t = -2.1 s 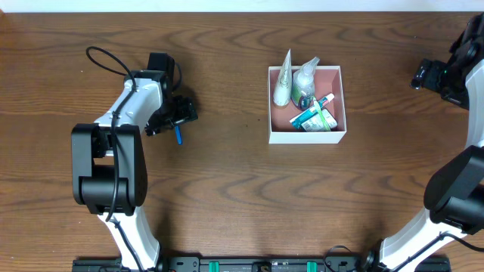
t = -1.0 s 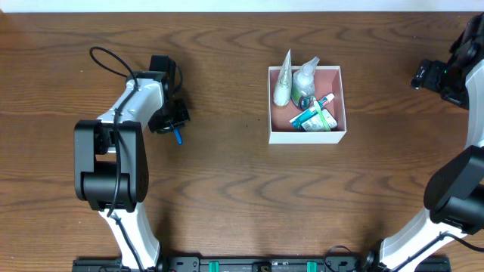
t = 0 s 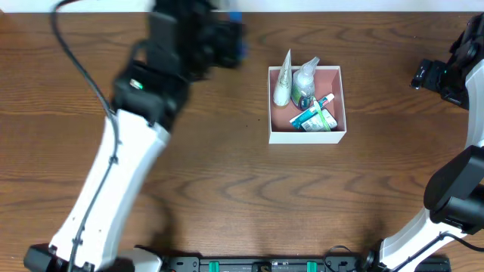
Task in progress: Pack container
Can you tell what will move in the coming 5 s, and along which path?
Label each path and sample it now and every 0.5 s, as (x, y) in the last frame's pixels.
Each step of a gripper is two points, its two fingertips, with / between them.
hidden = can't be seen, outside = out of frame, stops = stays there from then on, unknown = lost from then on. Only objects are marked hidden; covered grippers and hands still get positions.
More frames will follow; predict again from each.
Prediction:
blue razor: (237, 32) hidden hidden hidden (313, 105) stops
robot's left gripper: (255, 29)/(257, 30) (336, 73)/(337, 74) (331, 85)/(333, 87) (325, 85)/(329, 88) (322, 82)/(330, 90) (288, 67)/(323, 100) (269, 91)/(302, 125) (262, 92)/(298, 121) (198, 111)/(235, 128) (151, 146)/(191, 155) (135, 152)/(177, 156)

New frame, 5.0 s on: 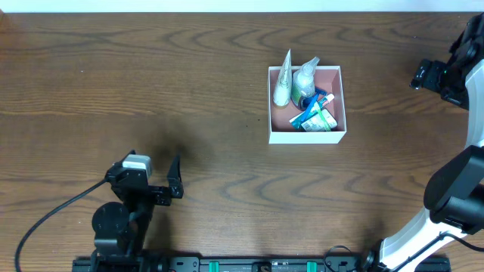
robot's right gripper: (418, 85)/(456, 100) (418, 85)/(456, 100) (418, 85)/(456, 100) (418, 85)/(456, 100) (418, 85)/(456, 100) (418, 85)/(456, 100) (418, 85)/(456, 100) (418, 85)/(456, 100) (422, 62)/(467, 76) (415, 58)/(472, 68) (393, 142)/(443, 152)

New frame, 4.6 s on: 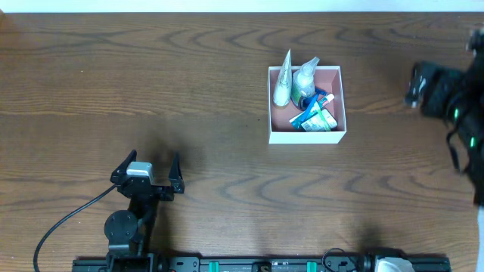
robot's right gripper: (415, 73)/(472, 83) (392, 146)/(442, 156) (363, 135)/(407, 138) (356, 147)/(398, 147) (352, 149)/(392, 149) (349, 151)/(388, 151) stops

